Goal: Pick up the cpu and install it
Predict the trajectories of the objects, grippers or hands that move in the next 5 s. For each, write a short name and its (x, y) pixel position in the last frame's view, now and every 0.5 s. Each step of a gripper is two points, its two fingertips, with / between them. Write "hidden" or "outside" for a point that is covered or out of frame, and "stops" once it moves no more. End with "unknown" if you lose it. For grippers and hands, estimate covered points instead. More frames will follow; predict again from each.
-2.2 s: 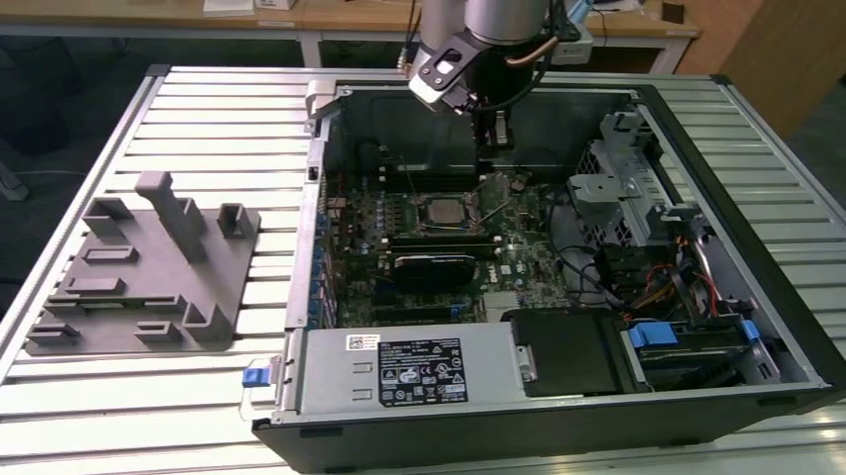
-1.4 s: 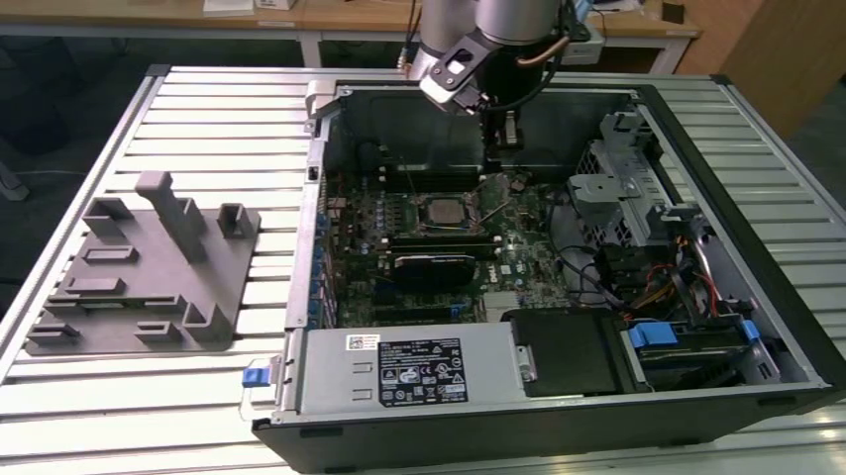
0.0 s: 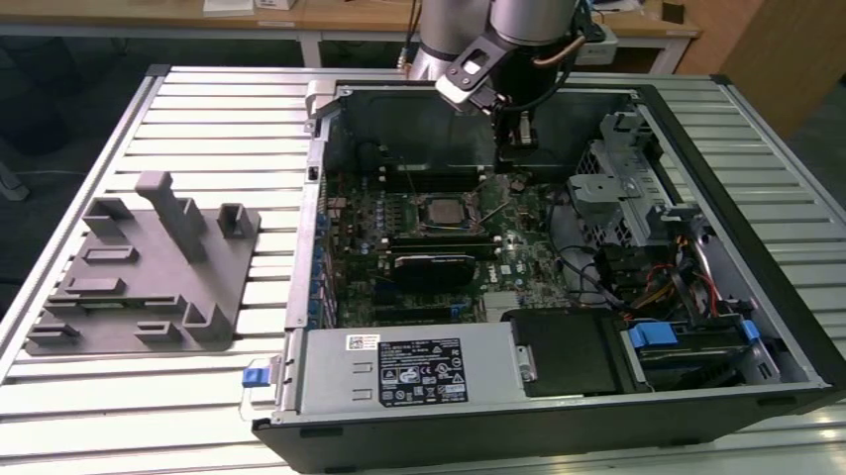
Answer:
gripper: (501, 171)/(501, 171) (505, 171)/(505, 171) (510, 172)/(510, 171) (513, 174)/(513, 174) (516, 176)/(516, 176) (520, 178)/(520, 178) (522, 181)/(522, 181) (521, 186)/(521, 186) stops

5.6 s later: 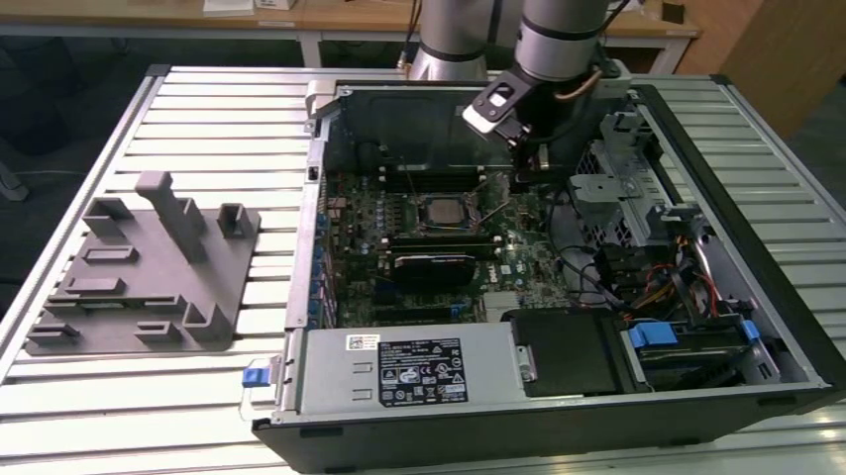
metal CPU socket retention plate: (492, 198) (490, 196) (486, 195) (481, 195) (476, 194) (465, 199) (447, 211) stops
gripper: (516, 190)/(516, 190) (511, 190)/(511, 190) (505, 191)/(505, 190) (498, 191)/(497, 190) (488, 191)/(488, 190) (478, 191)/(478, 191) (470, 191)/(470, 191) (469, 191)/(469, 191) (465, 192)/(465, 192) stops

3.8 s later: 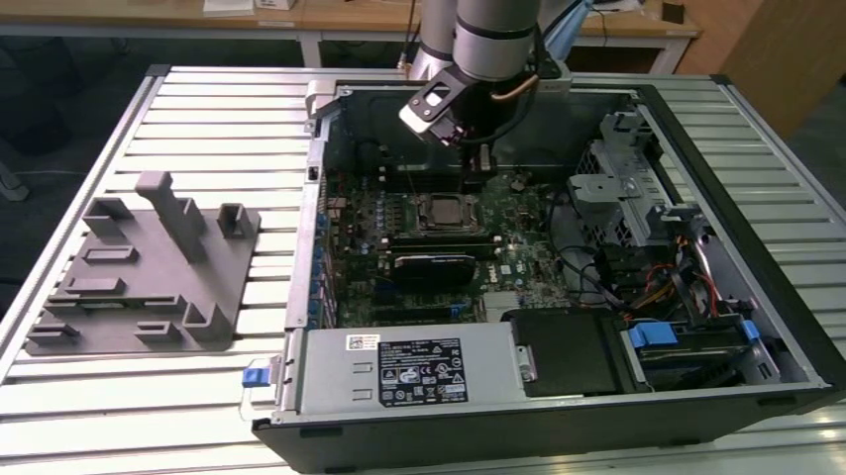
gripper: (466, 192)/(466, 191) (465, 192)/(465, 192) (464, 192)/(464, 192) (460, 192)/(460, 192) (459, 195)/(459, 195) (455, 198)/(455, 198) (449, 200)/(449, 199) stops

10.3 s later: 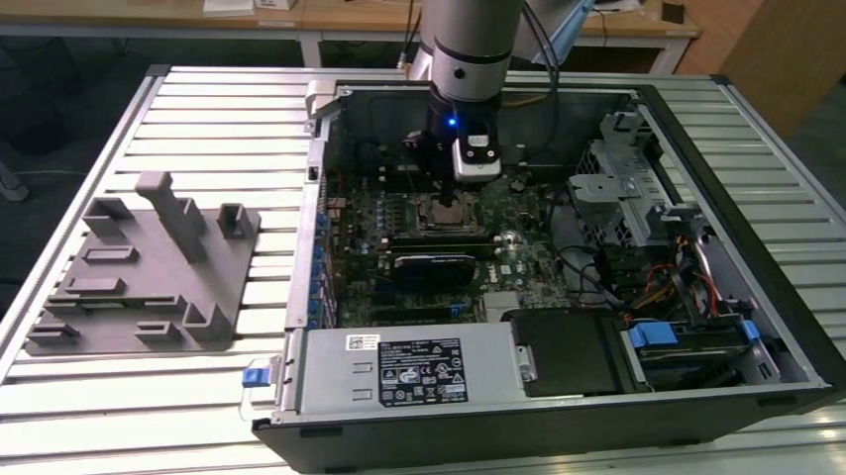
gripper: (446, 202)/(446, 202) (446, 202)/(446, 202) (446, 202)/(445, 202) (446, 203)/(445, 203) (446, 203)/(445, 203) (446, 203)/(445, 203) (446, 203)/(445, 203) (444, 204)/(444, 204) (438, 205)/(437, 205) (432, 207)/(432, 207) (431, 209)/(430, 209)

